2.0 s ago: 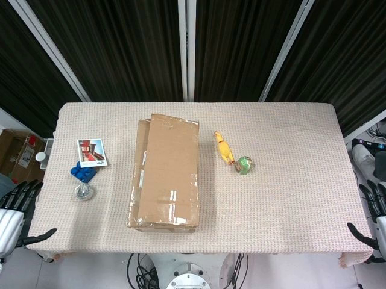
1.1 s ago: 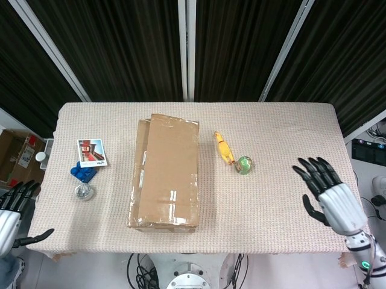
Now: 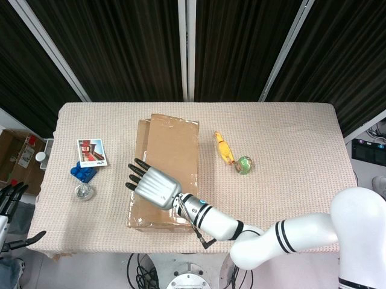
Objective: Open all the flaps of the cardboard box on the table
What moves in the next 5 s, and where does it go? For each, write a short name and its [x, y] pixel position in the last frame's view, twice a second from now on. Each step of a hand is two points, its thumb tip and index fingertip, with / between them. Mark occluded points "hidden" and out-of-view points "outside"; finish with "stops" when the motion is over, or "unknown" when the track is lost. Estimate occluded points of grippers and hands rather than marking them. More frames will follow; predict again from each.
left robot hand: [45, 232]/[28, 185] [47, 232]/[30, 185] [53, 231]/[37, 185] [59, 231]/[45, 185] [63, 229]/[51, 182] [102, 212]/[104, 165] [174, 202]/[196, 171] [203, 208]/[214, 178] [197, 202]/[202, 173] [189, 200]/[194, 172] [183, 196]/[186, 170]
right robot hand: [147, 199]/[126, 184] [156, 194]/[139, 181] [183, 177]/[168, 159] [223, 172]/[200, 148] [263, 167]/[238, 142] [325, 186]/[321, 151] [365, 213]/[376, 177] [373, 217]/[385, 182] [369, 216]/[385, 180] [367, 215]/[381, 179] [365, 213]/[379, 178]

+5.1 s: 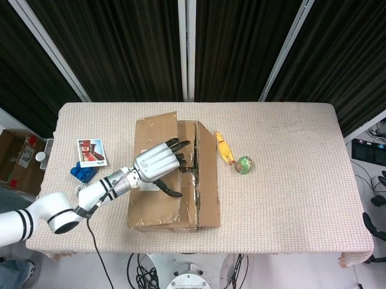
left robot hand: [182, 195]/[184, 169] [161, 185]/[156, 156] [135, 170]/[128, 148] [95, 171]/[87, 149] [93, 175]/[92, 140] [134, 173]/[141, 129] [157, 168]/[168, 130] [160, 158]/[175, 113] [156, 118]/[168, 79] [151, 95]/[158, 55] [133, 106]/[140, 66]
right robot hand: [364, 213]/[379, 178] [358, 213]/[370, 177] [352, 213]/[363, 176] [343, 211]/[352, 175] [339, 210]/[346, 174] [346, 209]/[355, 173] [356, 209]/[367, 173] [360, 208]/[372, 172] [362, 207]/[376, 171] [364, 204]/[377, 168] [350, 202]/[359, 166]

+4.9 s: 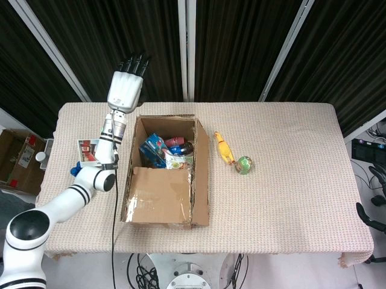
brown cardboard box: [165, 172] [165, 172] [165, 172] [165, 172] [165, 172] [165, 172] [166, 173] [164, 177] [159, 184] [158, 187] [159, 190]
left robot hand: [142, 98]/[149, 59] [99, 140]/[104, 96] [34, 207]/[28, 162] [17, 232]/[5, 187] [18, 233]/[2, 189] [19, 232]/[2, 189] [22, 232]/[7, 187] [29, 230]/[14, 186] [34, 230]/[21, 185] stops
right robot hand: [358, 204]/[369, 167] [321, 197]/[319, 162] [261, 182]/[245, 153] [197, 175]/[180, 150] [166, 179]/[151, 163] [165, 184]/[148, 167] [167, 184]/[148, 168] [173, 199]/[147, 183] [180, 226]/[148, 211] [184, 246]/[148, 232] [194, 258]/[154, 247]

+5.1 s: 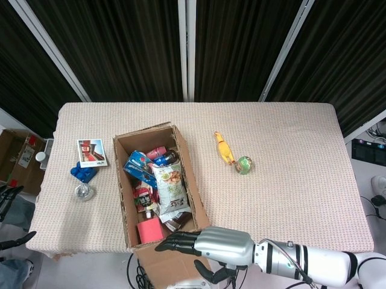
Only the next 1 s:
right robot hand: [196, 261]/[156, 249] [222, 225]/[189, 205] [336, 199]/[331, 167]

